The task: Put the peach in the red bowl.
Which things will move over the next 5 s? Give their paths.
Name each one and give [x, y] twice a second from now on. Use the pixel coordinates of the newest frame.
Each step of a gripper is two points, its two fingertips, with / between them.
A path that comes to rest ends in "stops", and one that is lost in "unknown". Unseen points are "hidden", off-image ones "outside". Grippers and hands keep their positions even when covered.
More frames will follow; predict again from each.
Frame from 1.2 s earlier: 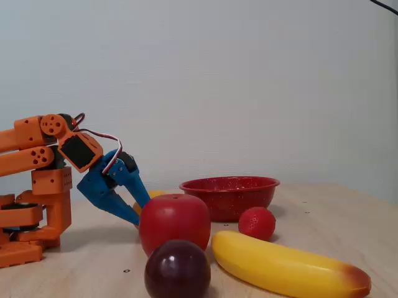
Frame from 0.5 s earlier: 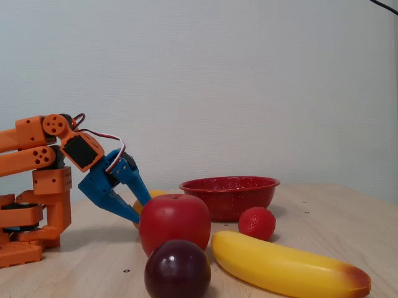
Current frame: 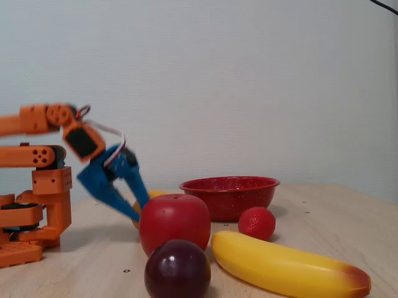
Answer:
yellow-orange peach: [152, 210] [152, 210] [152, 210] [152, 210] [152, 210] [154, 211] [157, 211] [159, 211] [159, 211] [179, 177] [199, 122]
blue robot gripper: [148, 227]/[153, 222] [132, 174]/[137, 171] [134, 179]/[171, 180] [132, 191]/[183, 195] [137, 194]/[189, 199] [137, 203]/[188, 208] [136, 212]/[187, 218] [135, 219]/[185, 225] [135, 218]/[186, 224] [155, 187]/[207, 185] [182, 138]/[225, 117]

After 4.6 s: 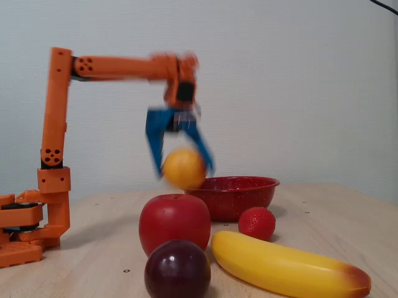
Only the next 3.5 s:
yellow-orange peach: [184, 168] [203, 110] [234, 169] [241, 195] stops
blue robot gripper: [160, 179]/[213, 175] [188, 128]/[228, 102] [218, 167]/[258, 139] [227, 158]/[245, 144] [195, 144]/[200, 139] [166, 170]/[171, 166] [149, 212]/[154, 208] [139, 237]/[144, 233]

